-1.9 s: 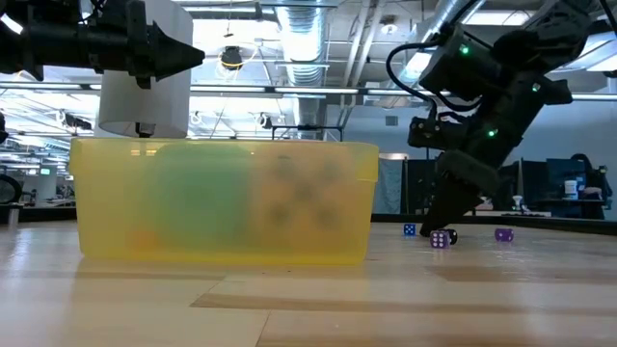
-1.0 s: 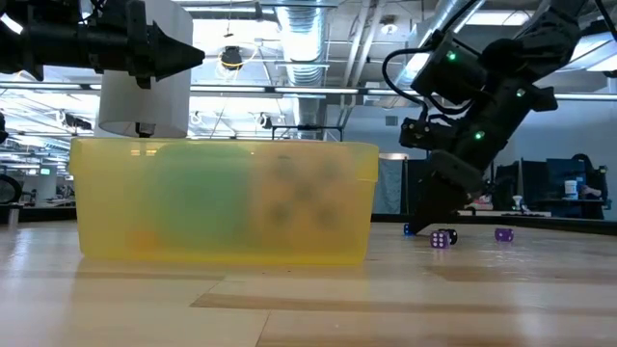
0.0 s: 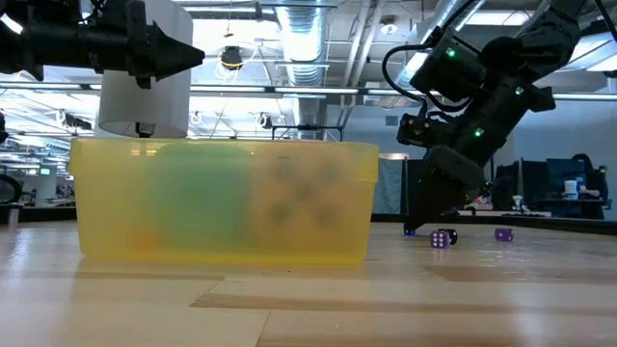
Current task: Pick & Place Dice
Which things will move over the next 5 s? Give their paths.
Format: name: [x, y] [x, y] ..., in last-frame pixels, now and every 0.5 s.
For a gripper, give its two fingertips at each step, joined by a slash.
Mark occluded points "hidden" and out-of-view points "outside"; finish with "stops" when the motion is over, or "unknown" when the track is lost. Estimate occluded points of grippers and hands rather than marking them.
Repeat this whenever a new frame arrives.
blue die: [410, 229] [410, 229] [410, 229] [410, 229] [410, 229] [368, 171] [312, 90] [291, 94] [270, 98] hidden [176, 239]
robot's right gripper: [405, 230]/[407, 227] [405, 231]/[407, 228] [405, 230]/[407, 228] [405, 230]/[406, 229] [405, 229]/[406, 228] [369, 174]/[369, 175] [312, 86]/[312, 91] [269, 103]/[269, 107] [270, 91]/[265, 102] [278, 135]/[270, 141] [290, 117]/[281, 126]

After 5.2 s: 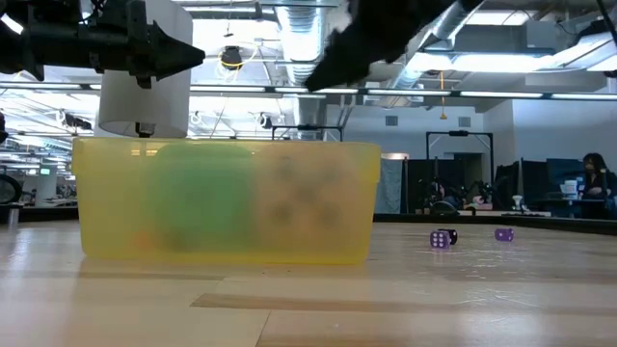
dark purple die: [504, 234] [504, 234] [504, 234] [505, 234] [506, 234] [507, 234] [509, 234] [492, 220] [410, 151] [331, 89] [299, 85]
robot's right gripper: [314, 77]/[305, 89] [418, 118]/[416, 121] [488, 192]/[488, 192] [499, 216]/[500, 216] [486, 215]/[495, 215] [491, 233]/[501, 230] [503, 242]/[508, 240] [503, 234]/[505, 233] [398, 154]/[399, 157] [318, 90]/[319, 94] [293, 63]/[295, 67]

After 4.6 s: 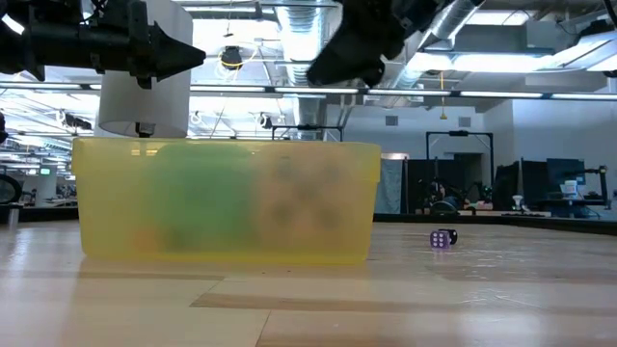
dark purple die: [315, 76] [295, 87] [274, 99] [268, 106] [270, 110] [273, 113] stops
robot's left gripper: [204, 59]/[205, 55] [204, 59]/[205, 55] [204, 59]/[205, 55] [204, 59]/[206, 55] [204, 60]/[206, 55] [204, 60]/[206, 55] [204, 60]/[206, 55] [204, 60]/[206, 55] [204, 60]/[206, 55] [210, 59]/[208, 52] [223, 48]/[221, 42]
robot's right gripper: [309, 80]/[310, 84] [292, 61]/[293, 65] [267, 79]/[269, 83] [262, 103]/[264, 106] [265, 110]/[268, 116] [264, 111]/[272, 123] [273, 112]/[276, 127] [274, 110]/[274, 124] [285, 124]/[284, 136] [269, 108]/[271, 123] [269, 109]/[271, 123]

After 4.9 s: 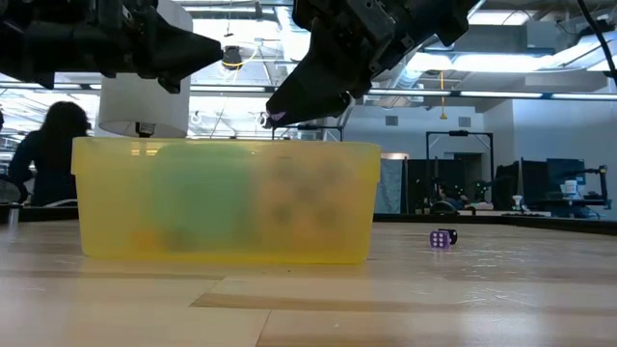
robot's left gripper: [222, 54]/[219, 47] [251, 53]/[249, 47] [282, 85]/[281, 78] [282, 93]/[281, 87] [282, 108]/[281, 103] [283, 96]/[283, 90] [293, 91]/[294, 84] [293, 94]/[294, 89] [296, 103]/[298, 98] stops
robot's right gripper: [269, 109]/[271, 123] [269, 109]/[271, 123] [269, 109]/[271, 123] [269, 109]/[271, 123] [269, 109]/[271, 123] [269, 110]/[271, 123] [269, 110]/[271, 124] [326, 113]/[326, 125] [412, 127]/[406, 137] [441, 172]/[428, 176] [445, 225]/[431, 222]

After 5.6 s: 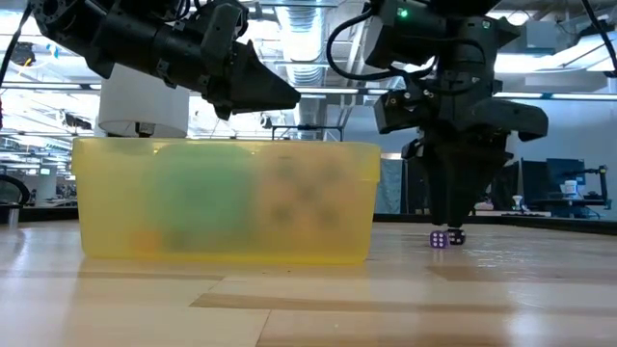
black die: [456, 236] [459, 237] [459, 237] [459, 237] [459, 237] [459, 237] [459, 237] [457, 237] [459, 231] [440, 186] [398, 145]
robot's right gripper: [451, 228]/[436, 226] [457, 224]/[442, 223] [452, 222]/[438, 222] [450, 221]/[437, 222] [450, 221]/[437, 222] [464, 236]/[448, 235] [461, 242]/[446, 241] [458, 242]/[450, 241] [458, 242]/[451, 241] [443, 190]/[437, 192] [409, 138]/[403, 141]

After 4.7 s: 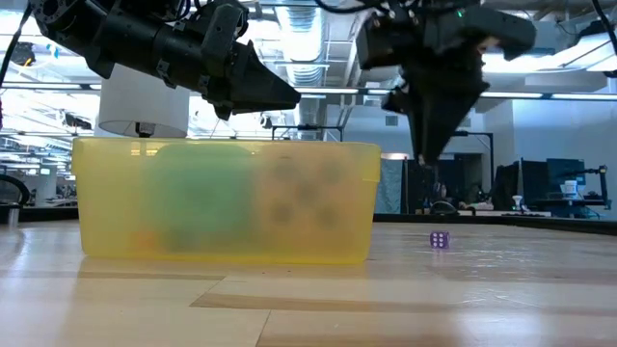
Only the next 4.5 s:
black die: [426, 159] [380, 135] [334, 111] [287, 88] [273, 108] [276, 103] [279, 97] [278, 95] [278, 96] hidden
robot's left gripper: [296, 102]/[299, 97] [296, 102]/[299, 97] [275, 84]/[276, 79] [256, 43]/[255, 34] [256, 44]/[255, 35] [256, 47]/[255, 38] [256, 46]/[255, 38] [258, 40]/[257, 31] [261, 40]/[261, 31] [271, 73]/[271, 65]
robot's right gripper: [428, 163]/[422, 165] [402, 144]/[398, 145] [350, 70]/[348, 73] [283, 87]/[283, 90] [260, 119]/[261, 121] [274, 98]/[275, 102] [272, 94]/[272, 98] stops

